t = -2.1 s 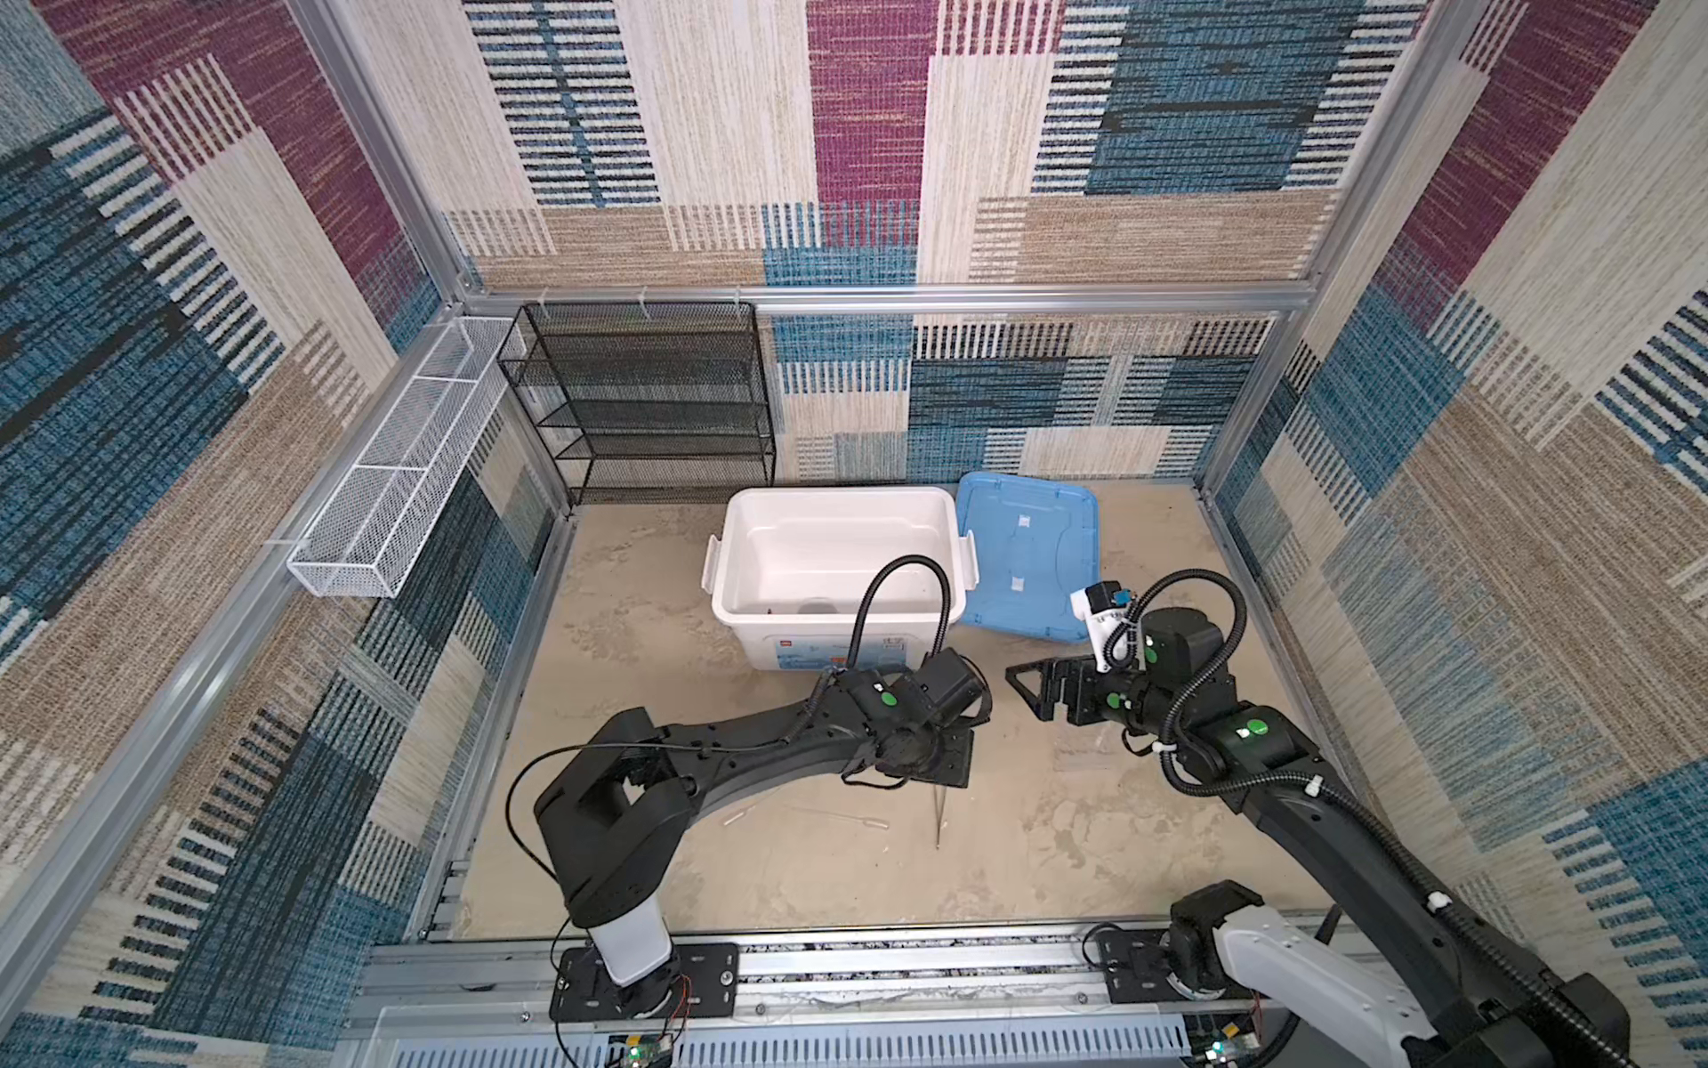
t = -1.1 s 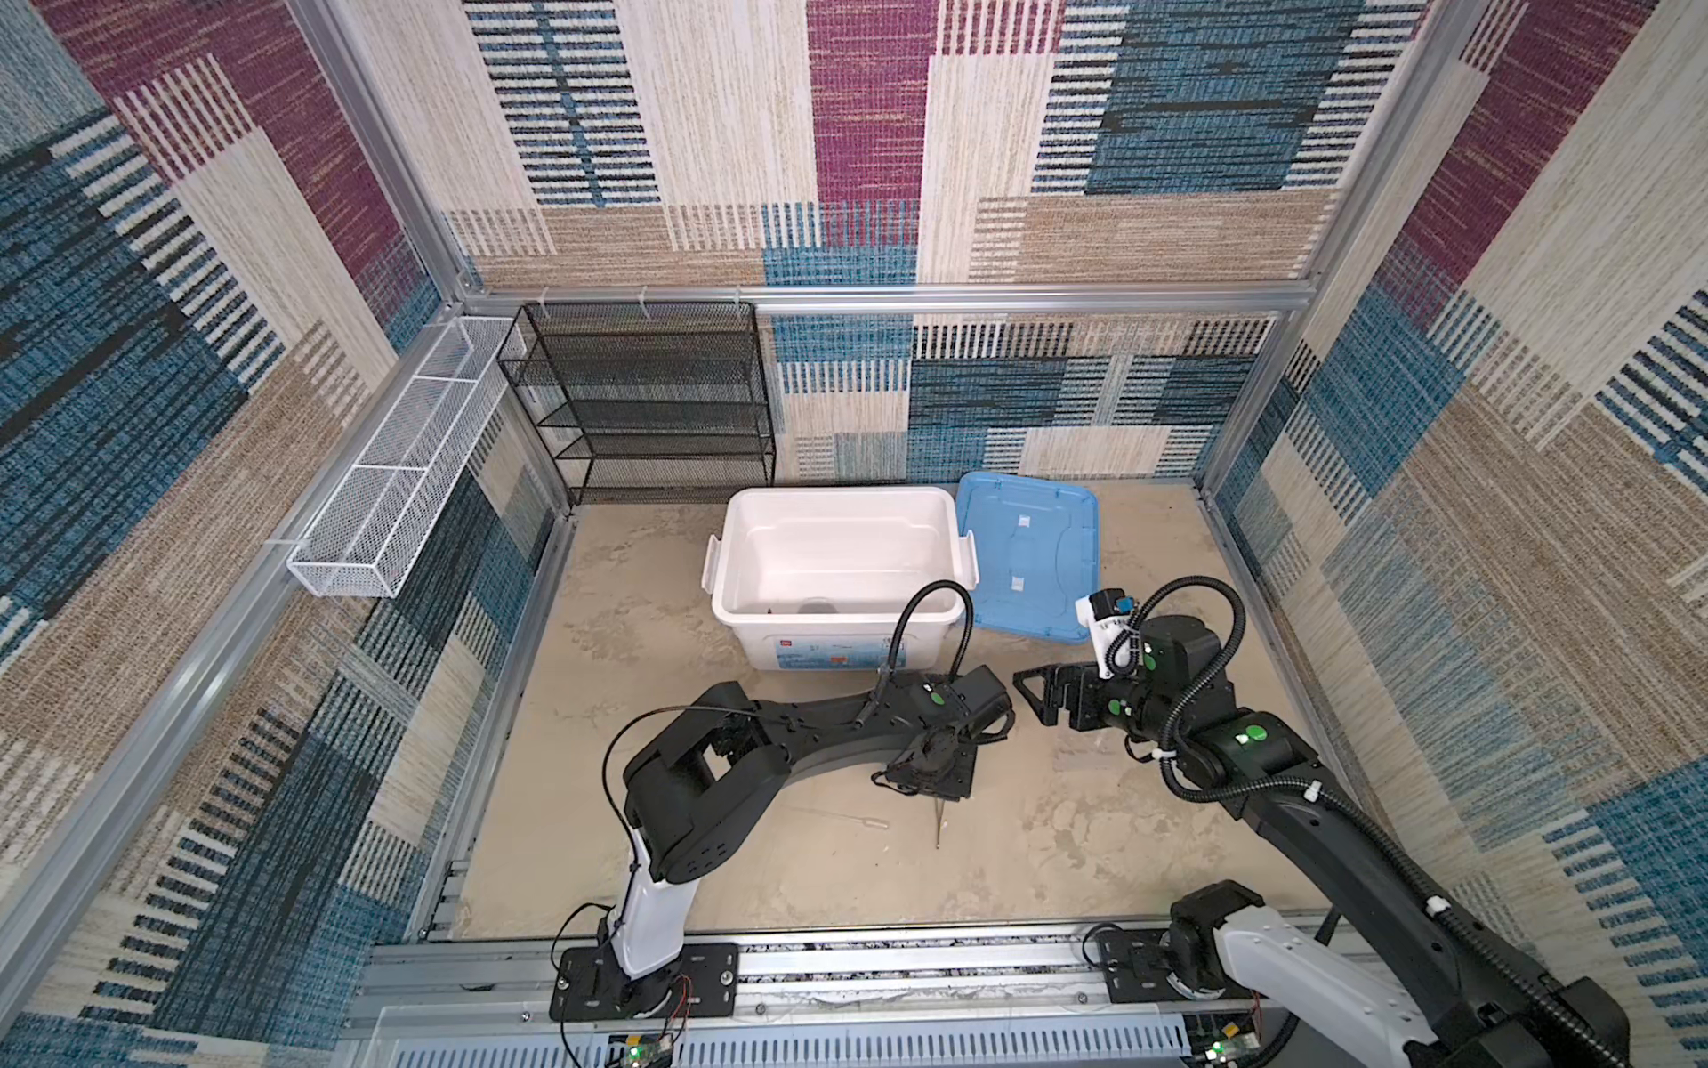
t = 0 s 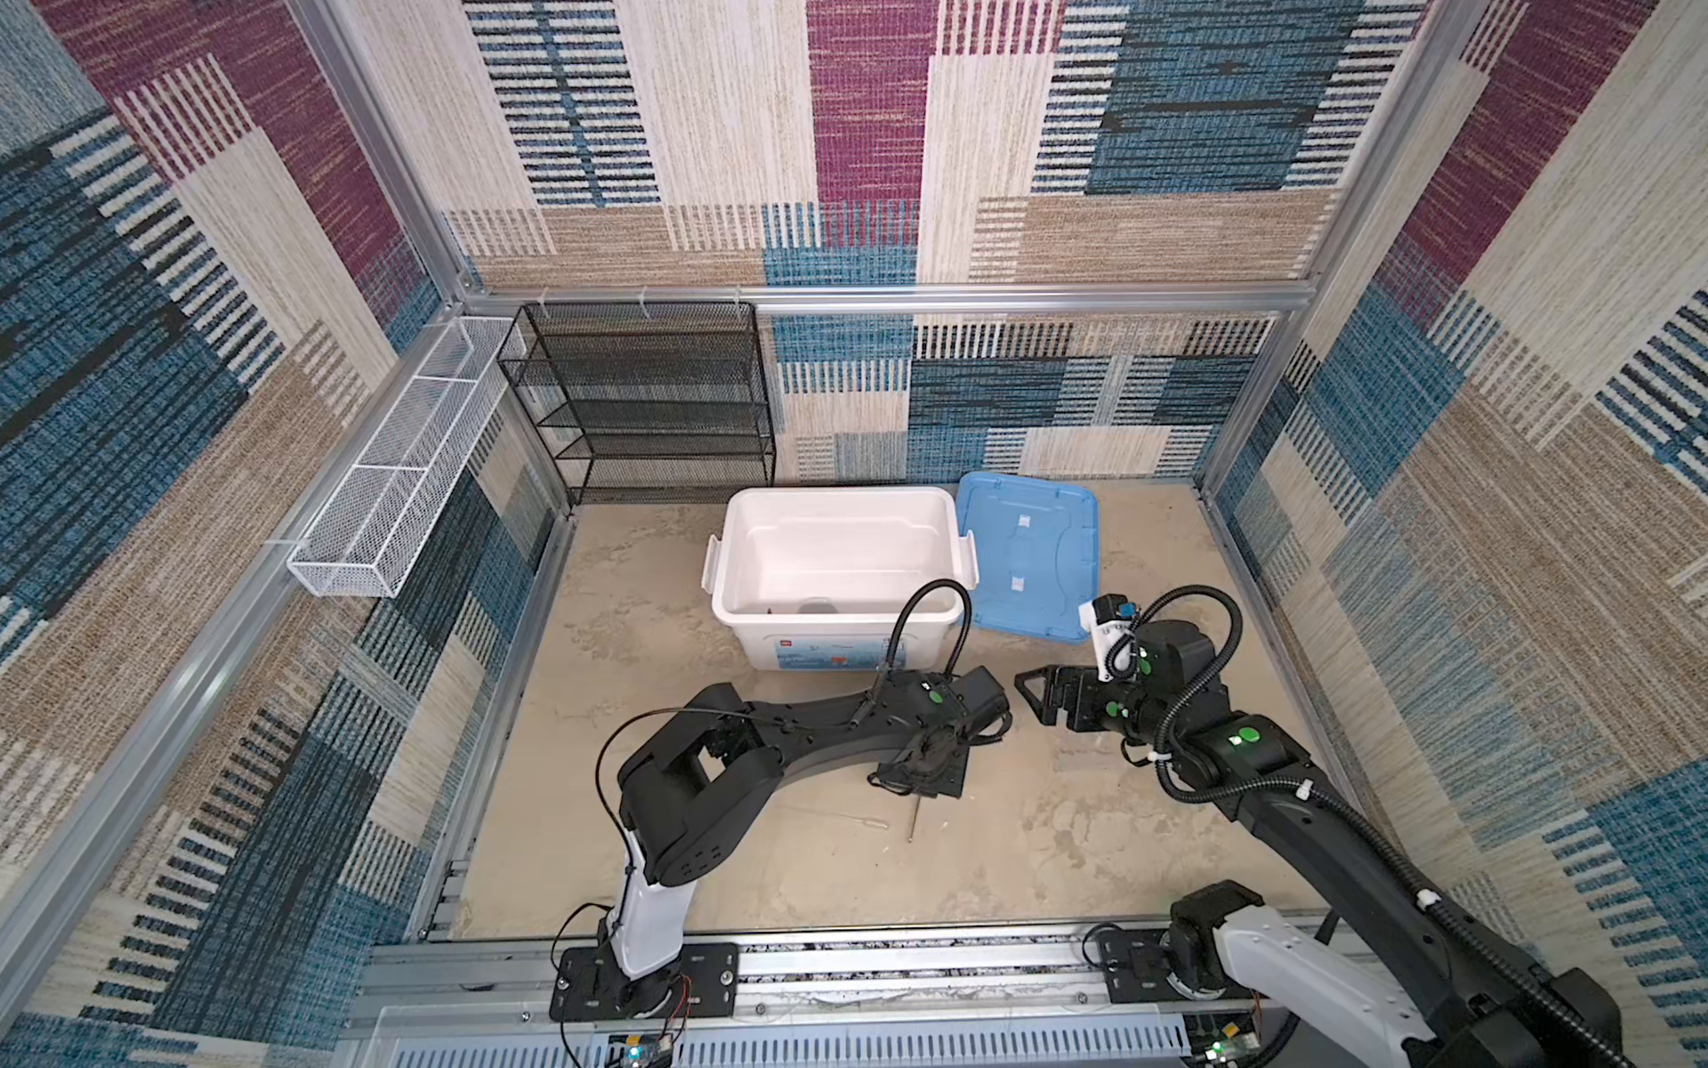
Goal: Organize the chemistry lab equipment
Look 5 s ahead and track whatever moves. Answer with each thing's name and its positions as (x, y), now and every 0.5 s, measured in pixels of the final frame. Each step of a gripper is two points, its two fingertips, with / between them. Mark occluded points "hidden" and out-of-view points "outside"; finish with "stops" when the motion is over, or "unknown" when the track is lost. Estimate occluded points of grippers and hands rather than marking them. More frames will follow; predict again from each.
metal tweezers: (915, 804) (899, 731) (866, 629) (850, 545) (839, 544) (843, 563) (846, 579) (848, 579) (847, 576) (855, 587) hidden
robot's left gripper: (924, 782)/(926, 782) (913, 705)/(915, 705) (873, 582)/(874, 582) (848, 508)/(850, 508) (846, 524)/(847, 524) (846, 557)/(847, 557) (849, 563)/(850, 563) (850, 564)/(851, 564) (857, 555)/(859, 555) (865, 579)/(866, 579) (863, 592)/(867, 595)
robot's right gripper: (1016, 681)/(1069, 681) (1001, 661)/(1041, 646) (985, 589)/(1017, 564) (953, 513)/(994, 505) (926, 507)/(965, 498) (916, 522)/(954, 513) stops

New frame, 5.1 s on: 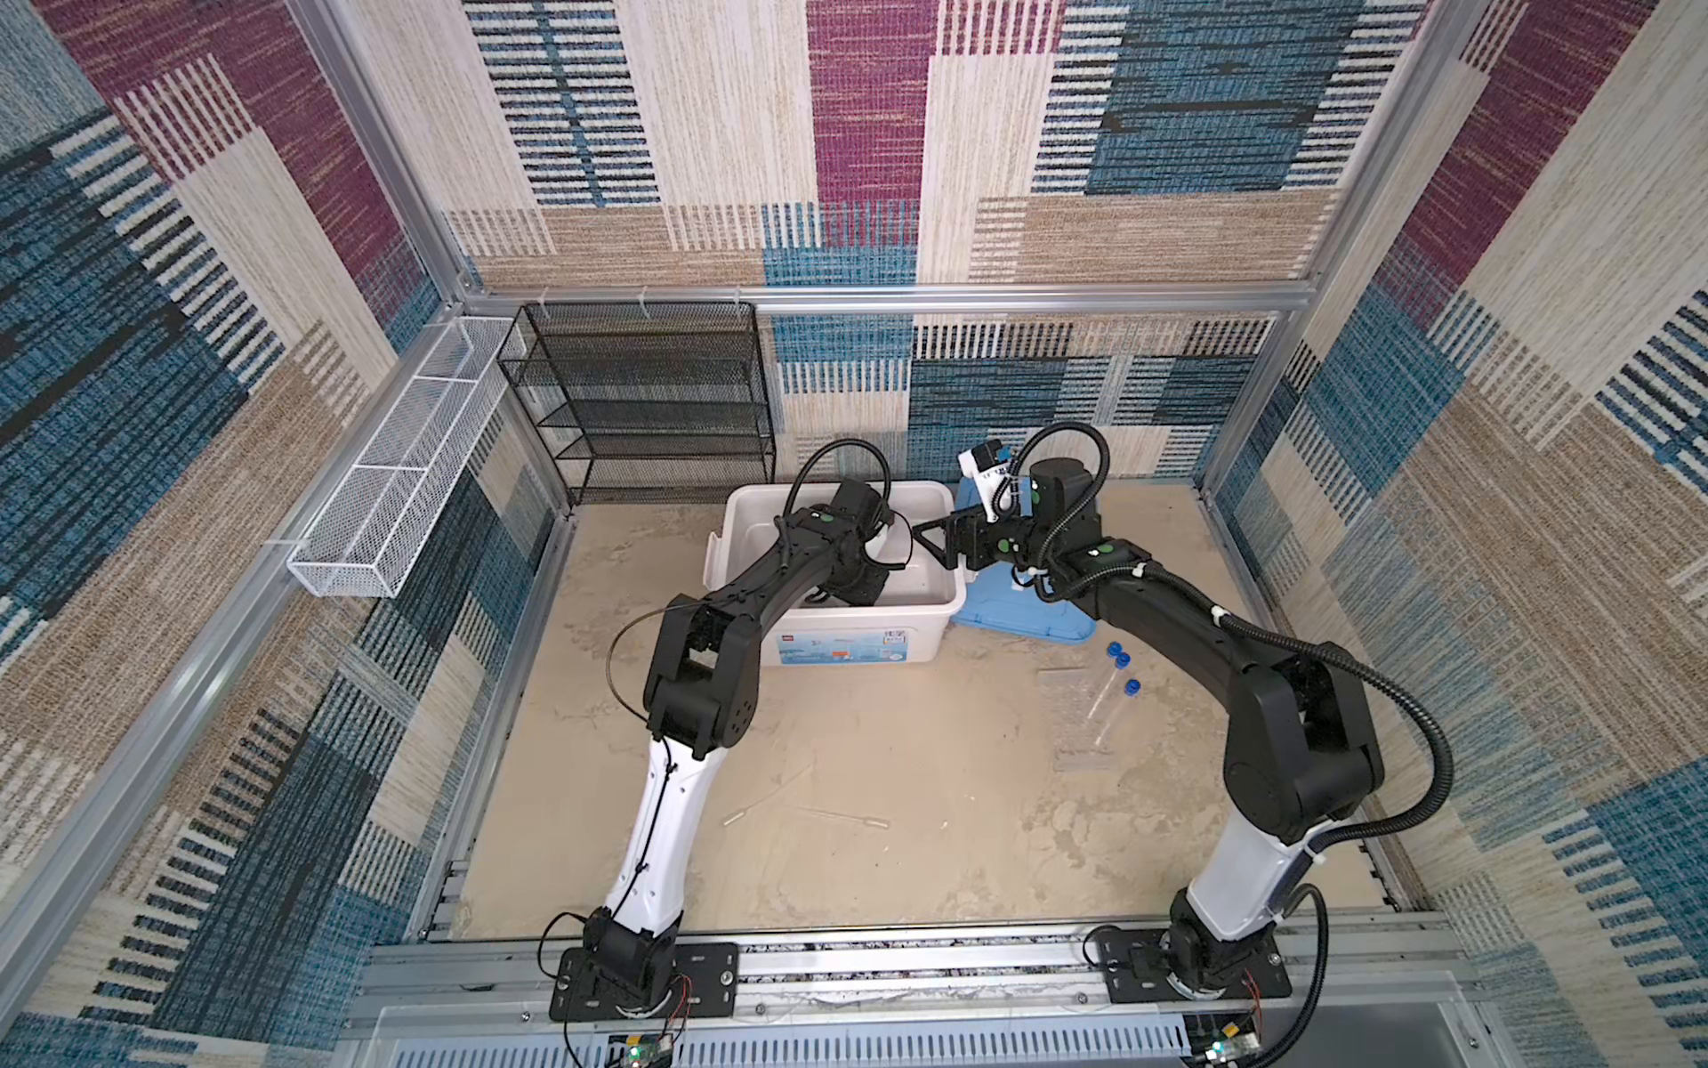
robot's left gripper: (861, 591)/(868, 595) (848, 562)/(876, 575) (817, 540)/(858, 550) (842, 688)/(866, 725) (871, 797)/(870, 839) (880, 803)/(880, 834) (878, 819)/(878, 840) (878, 823)/(878, 831) (886, 757)/(886, 760) (922, 592)/(928, 598) (925, 498)/(929, 499)
robot's right gripper: (914, 531)/(951, 516) (921, 524)/(960, 508) (939, 549)/(982, 513) (948, 676)/(979, 626) (951, 742)/(981, 701) (950, 737)/(983, 702) (948, 735)/(987, 698) (951, 728)/(992, 693) (970, 698)/(1015, 658) (968, 617)/(1012, 576) (962, 544)/(1007, 512)

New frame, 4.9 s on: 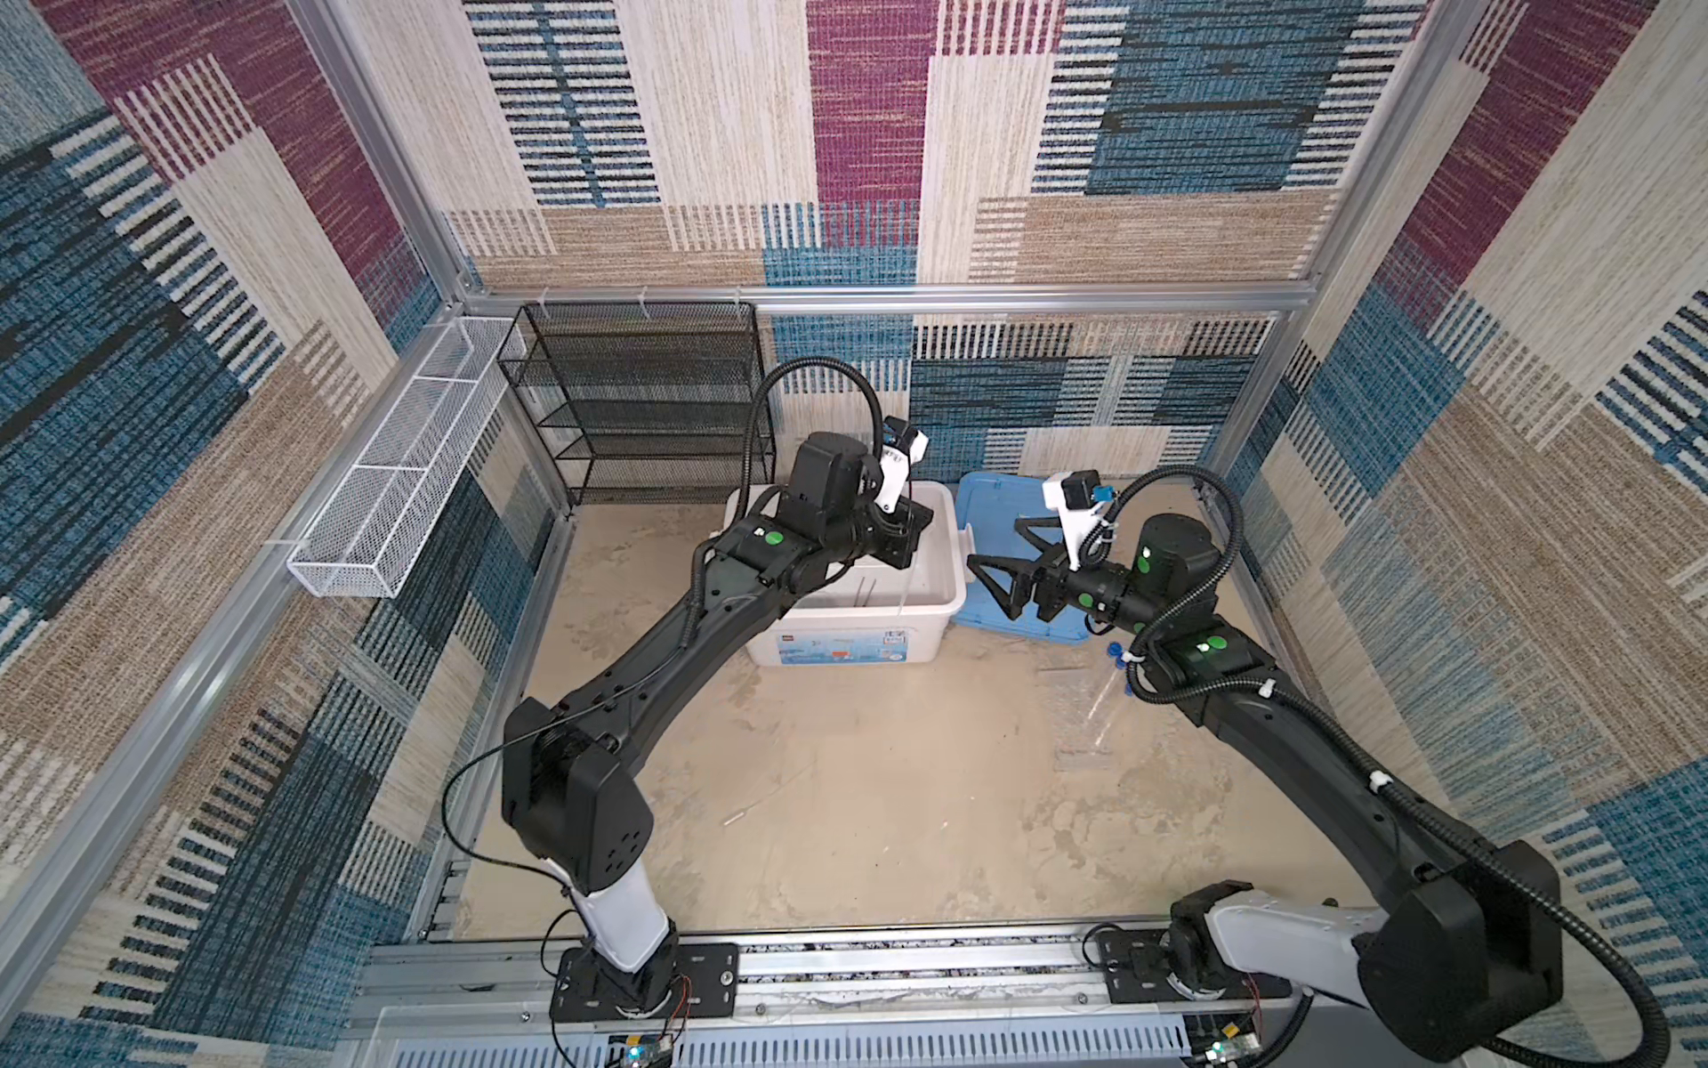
robot's left gripper: (929, 514)/(933, 516) (933, 495)/(934, 495) (924, 535)/(926, 535) (929, 548)/(930, 548) (929, 568)/(930, 568) (920, 579)/(943, 575) (892, 540)/(939, 534) (834, 529)/(889, 544) (762, 680)/(812, 692) (734, 778)/(785, 769) (727, 809)/(776, 796)
robot's right gripper: (969, 558)/(1014, 524) (947, 523)/(995, 494) (939, 516)/(987, 488) (939, 524)/(987, 494) (938, 523)/(985, 493) (939, 523)/(986, 492) (943, 513)/(993, 481) (970, 536)/(1021, 495) (900, 652)/(929, 594) (890, 704)/(914, 647) (888, 703)/(912, 647)

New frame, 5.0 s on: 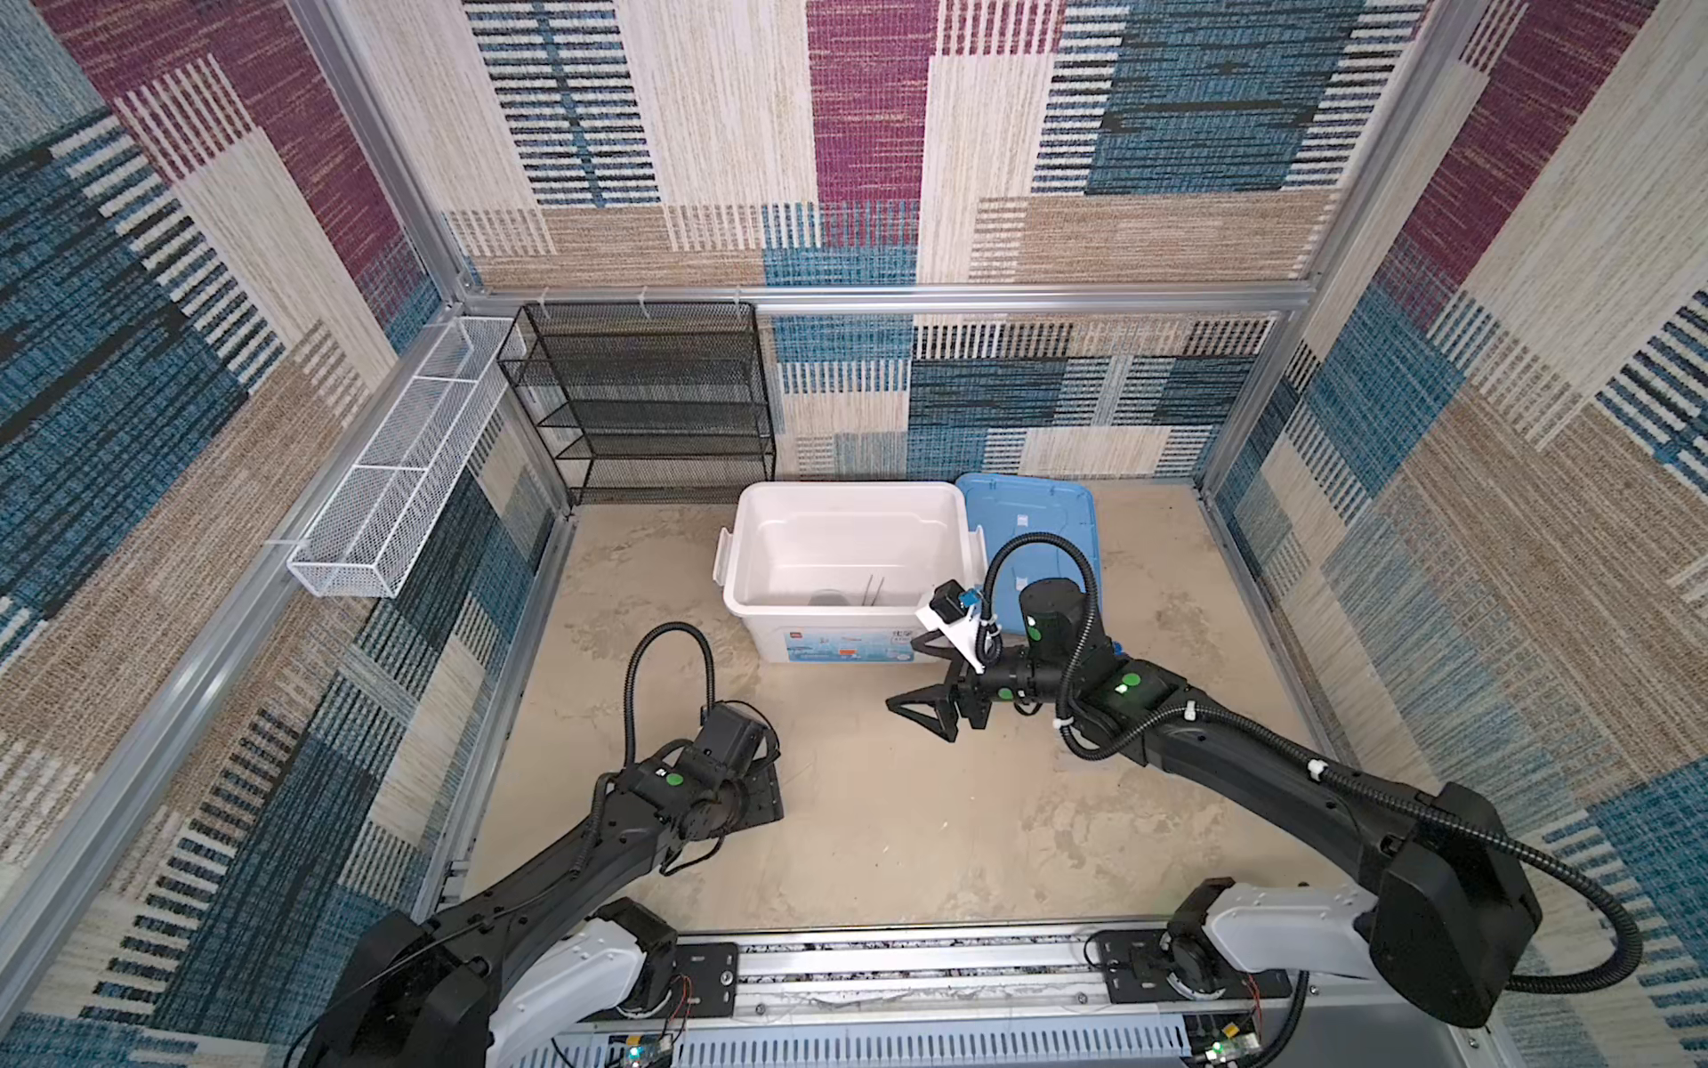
glass stirring rod: hidden hidden hidden hidden hidden hidden (825, 547) (846, 513) hidden hidden hidden
robot's left gripper: (727, 809)/(776, 796) (751, 831)/(783, 828) (757, 830)/(761, 830) (768, 827)/(769, 827) (775, 807)/(776, 807) (775, 750)/(777, 750) (802, 649)/(803, 649) (849, 553)/(851, 553) (903, 529)/(905, 529) (922, 575)/(923, 574) (933, 591)/(934, 590)
robot's right gripper: (888, 703)/(912, 647) (887, 701)/(912, 645) (888, 701)/(912, 645) (882, 718)/(901, 660) (870, 727)/(886, 669) (861, 704)/(878, 641) (858, 636)/(884, 575) (908, 551)/(950, 506) (936, 528)/(985, 503) (945, 535)/(995, 512) (947, 537)/(998, 515)

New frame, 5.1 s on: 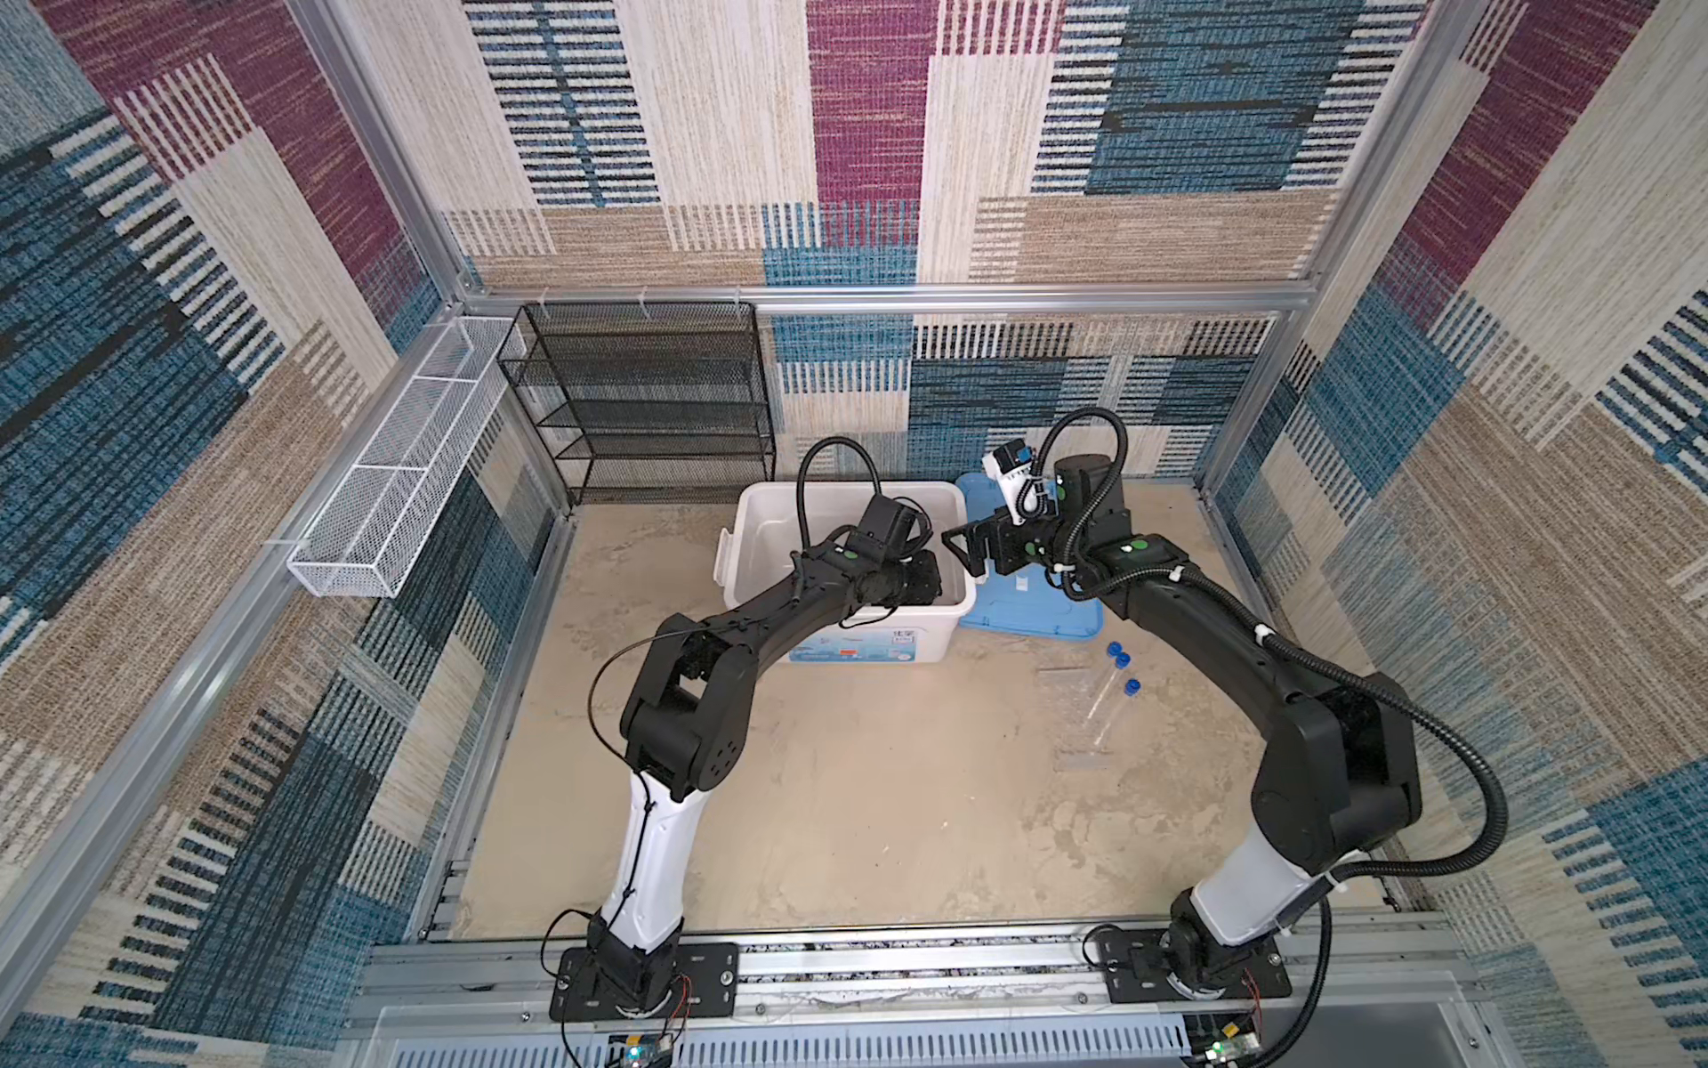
robot's left gripper: (937, 592)/(939, 592) (936, 597)/(951, 592) (911, 559)/(954, 545) (810, 535)/(881, 531) (633, 614)/(711, 601) (616, 636)/(685, 625) (637, 645)/(699, 640) (645, 644)/(707, 641) stops
robot's right gripper: (944, 537)/(995, 514) (944, 539)/(996, 517) (948, 527)/(1001, 503) (1006, 495)/(1069, 472) (1148, 554)/(1217, 567) (1169, 600)/(1239, 621) (1129, 620)/(1195, 630) (1116, 613)/(1183, 618) (1106, 616)/(1173, 618) stops

